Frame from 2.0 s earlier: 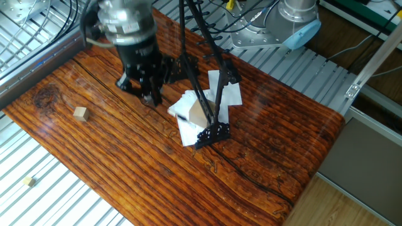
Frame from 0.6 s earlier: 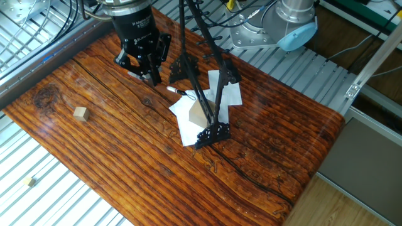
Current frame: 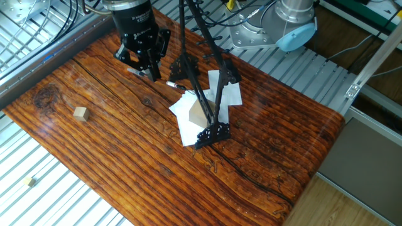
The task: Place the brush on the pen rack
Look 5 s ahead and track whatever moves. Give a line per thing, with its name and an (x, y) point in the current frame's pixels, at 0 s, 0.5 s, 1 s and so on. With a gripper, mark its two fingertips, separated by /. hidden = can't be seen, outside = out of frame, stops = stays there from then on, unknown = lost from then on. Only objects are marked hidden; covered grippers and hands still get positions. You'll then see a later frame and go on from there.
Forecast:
calligraphy brush: (158, 80) (159, 74) (161, 68) (164, 62) (167, 60) (170, 60) (172, 64) (170, 70) (171, 73) (168, 76) (164, 80)
gripper: (155, 74)/(155, 74) (157, 69)/(156, 69) (160, 62)/(160, 62) (162, 57)/(161, 57) (164, 54)/(163, 54) (170, 55)/(170, 55) (170, 59)/(170, 59) (169, 66)/(169, 66) (169, 69)/(168, 69) (165, 73)/(165, 73) (162, 75)/(162, 75)

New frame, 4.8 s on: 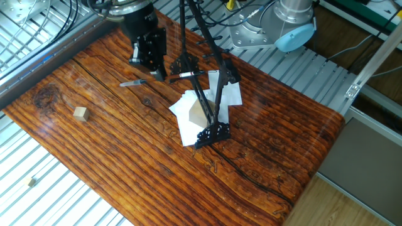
calligraphy brush: (164, 78) (165, 82) (172, 84) (175, 85) (176, 84) (173, 83) (173, 83) (176, 83) (176, 83) (174, 82) (170, 85)
gripper: (163, 74)/(162, 74) (163, 76)/(163, 77) (170, 80)/(170, 80) (174, 81)/(174, 81) (175, 80)/(175, 81) (173, 80)/(172, 80) (173, 79)/(172, 79) (176, 79)/(176, 79) (176, 79)/(175, 79) (174, 78)/(174, 79) (167, 82)/(167, 82)

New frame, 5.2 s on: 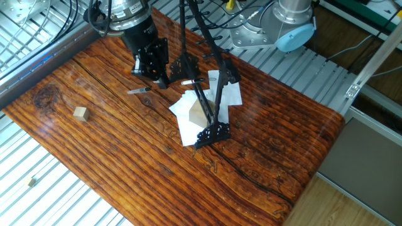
calligraphy brush: (168, 86) (168, 85) (167, 84) (165, 84) (156, 86) (144, 87) (143, 86) (143, 86) (146, 86) (149, 84) (153, 80)
gripper: (166, 82)/(166, 83) (167, 81)/(167, 82) (165, 80)/(165, 81) (164, 80)/(164, 80) (153, 83)/(152, 83) (143, 85)/(143, 85) (142, 83)/(142, 84) (141, 83)/(140, 83) (144, 82)/(143, 83) (149, 80)/(148, 80) (152, 75)/(152, 76)

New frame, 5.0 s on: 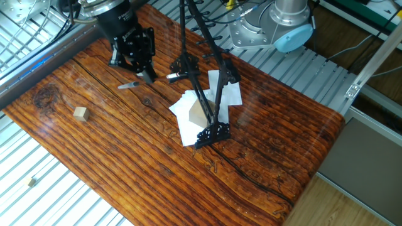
calligraphy brush: (153, 80) (154, 77) (155, 73) (156, 70) (155, 68) stops
gripper: (152, 76)/(152, 76) (153, 72)/(153, 72) (153, 67)/(153, 67) (153, 64)/(153, 65) (153, 62)/(153, 63) (152, 60)/(152, 60) (152, 60)/(152, 60) (153, 61)/(153, 61) (153, 63)/(153, 64) (152, 62)/(152, 63) (152, 60)/(151, 60)

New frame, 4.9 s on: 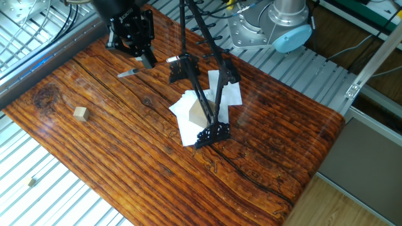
calligraphy brush: (153, 65) (155, 65) (155, 70) (157, 71) (157, 72) (155, 75) (153, 75) (154, 73) stops
gripper: (152, 61)/(152, 61) (152, 61)/(152, 61) (152, 66)/(152, 66) (155, 66)/(155, 66) (156, 67)/(155, 67) (152, 71)/(152, 71) (152, 69)/(152, 70) stops

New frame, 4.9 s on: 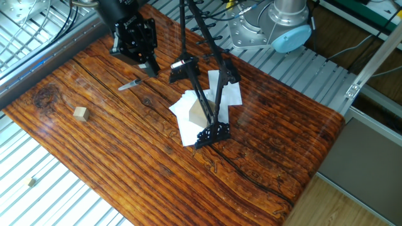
calligraphy brush: (157, 73) (156, 74) (155, 75) (154, 75) (153, 75) (153, 74) (157, 71) (159, 69) (160, 69) (163, 68) (164, 68)
gripper: (155, 68)/(155, 69) (154, 69)/(154, 69) (153, 69)/(153, 70) (153, 67)/(152, 67) (152, 68)/(151, 69) (151, 69)/(151, 70) (154, 67)/(154, 67) (156, 65)/(156, 65) (156, 65)/(156, 65) (161, 63)/(160, 63) (162, 63)/(162, 63)

